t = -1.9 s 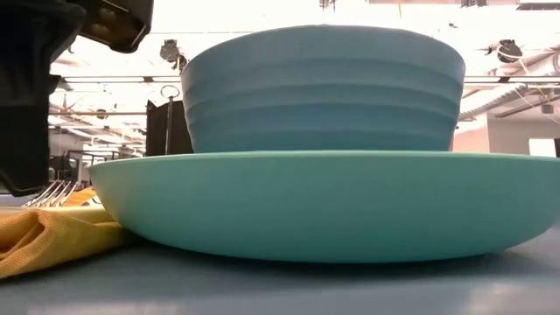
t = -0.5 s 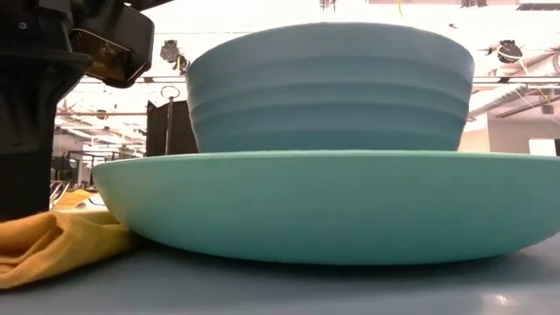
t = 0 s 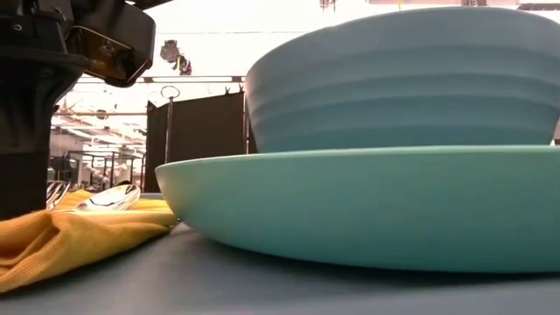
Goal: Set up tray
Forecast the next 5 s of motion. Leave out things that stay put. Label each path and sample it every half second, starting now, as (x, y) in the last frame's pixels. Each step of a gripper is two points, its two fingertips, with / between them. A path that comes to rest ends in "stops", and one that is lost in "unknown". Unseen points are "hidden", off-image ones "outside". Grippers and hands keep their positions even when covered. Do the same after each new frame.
knife with cream handle: (95, 218) (95, 218) (91, 219) (86, 220) (82, 221) (80, 221) (81, 221) (83, 220) (86, 218) stops
robot's left gripper: (16, 236)/(22, 233) (28, 233)/(39, 229) (51, 221)/(69, 212) (47, 189)/(47, 189) (9, 175)/(8, 174) (55, 187)/(54, 185) (80, 202)/(79, 198) (94, 200)/(96, 190) (110, 184)/(118, 178) (115, 193)/(123, 189) (109, 225)/(118, 226)

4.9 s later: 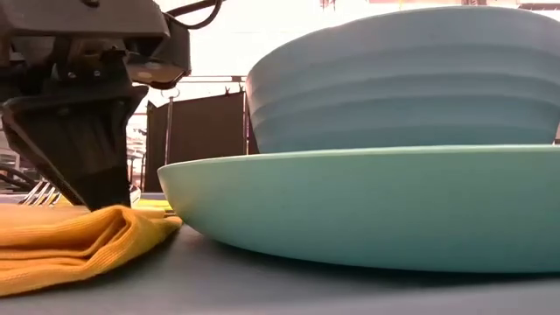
knife with cream handle: (86, 216) (86, 212) (74, 186) (87, 65) (86, 79) (84, 92) (79, 118) (60, 191) (49, 234) stops
metal spoon: (107, 200) (74, 201) (70, 200) (70, 199) (67, 199) (64, 199) stops
metal fork: (36, 198) (30, 197) (26, 199) (26, 199) (24, 198) stops
robot's left gripper: (110, 224)/(121, 225) (110, 220)/(113, 220) (90, 198)/(95, 197) (132, 93)/(139, 84) (134, 171)/(145, 157) (131, 143)/(144, 124) (125, 144)/(145, 112) (126, 120)/(144, 87) (130, 66)/(142, 30) outside outside

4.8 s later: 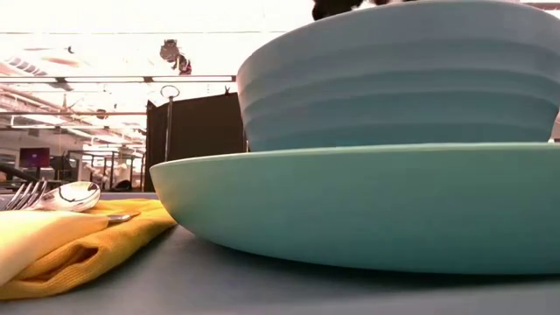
metal spoon: (61, 199) (61, 199) (61, 199) (61, 199) (65, 199) (74, 200) (83, 201) (90, 201) (97, 201) (104, 200) (105, 200)
robot's right gripper: outside outside (71, 11)/(72, 12) outside outside outside (11, 209)/(11, 209) (20, 218)/(20, 218) outside outside outside

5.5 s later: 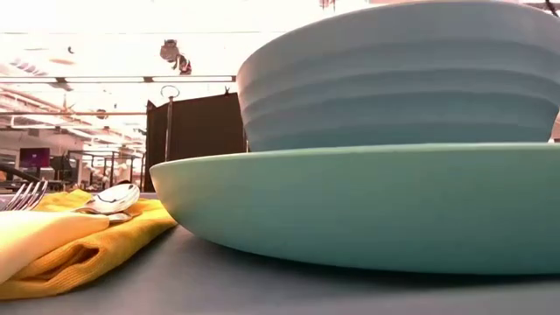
blue ribbed bowl: (402, 101) (402, 101) (402, 101) (402, 101) (374, 93) (347, 84) (329, 75) (313, 74) (289, 98) (277, 112) (272, 116)
green plate: (407, 207) (407, 207) (407, 207) (407, 207) (383, 200) (359, 193) (350, 168) (340, 148) (312, 162) (293, 165) (288, 165)
yellow cloth napkin: (75, 245) (75, 245) (75, 245) (75, 245) (62, 233) (48, 222) hidden hidden hidden hidden hidden
knife with cream handle: (49, 234) (49, 234) (49, 234) (49, 234) (35, 221) (20, 207) hidden hidden hidden hidden hidden
metal spoon: (105, 200) (105, 200) (105, 200) (105, 200) (90, 198) (75, 196) hidden hidden hidden hidden hidden
metal fork: (21, 198) (21, 198) (21, 198) (21, 198) (14, 193) (7, 188) hidden hidden hidden hidden hidden
blue-grey tray: (280, 264) (280, 264) (280, 264) (280, 264) (280, 265) (280, 267) (280, 235) (280, 209) (280, 227) (280, 209) (280, 205)
robot's right gripper: outside (411, 29)/(411, 29) (506, 123)/(513, 148) outside outside outside (546, 239)/(548, 243) (530, 244)/(532, 247) (497, 235)/(499, 237) (472, 229)/(474, 232) (463, 226)/(464, 227)

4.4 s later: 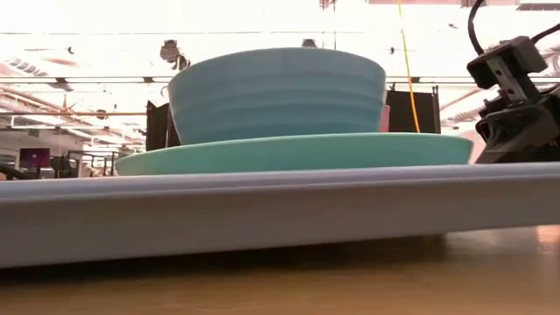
blue ribbed bowl: (278, 111) (273, 115) (267, 120) (262, 120) (257, 128) (256, 136) stops
green plate: (294, 164) (289, 165) (284, 165) (280, 167) (276, 180) (274, 190) stops
blue-grey tray: (280, 210) (280, 206) (280, 201) (280, 201) (280, 221) (280, 236) stops
pink cup: (366, 136) (365, 136) (364, 136) (367, 143) (371, 150) (374, 155) stops
robot's left gripper: outside outside outside outside outside outside outside outside (303, 16)/(312, 7) outside outside
robot's right gripper: (477, 232)/(479, 234) (462, 225)/(463, 227) (469, 227)/(473, 233) (482, 228)/(493, 243) (495, 191)/(507, 219) (485, 110)/(483, 140) outside/(442, 16) (401, 20)/(395, 31) outside outside/(448, 1) outside/(462, 5)

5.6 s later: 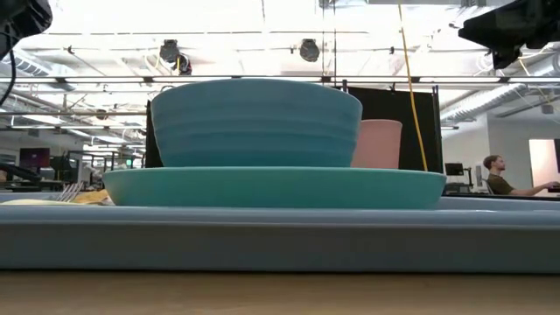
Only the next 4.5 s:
robot's left gripper: outside (19, 16)/outside (9, 16)/outside outside outside stops

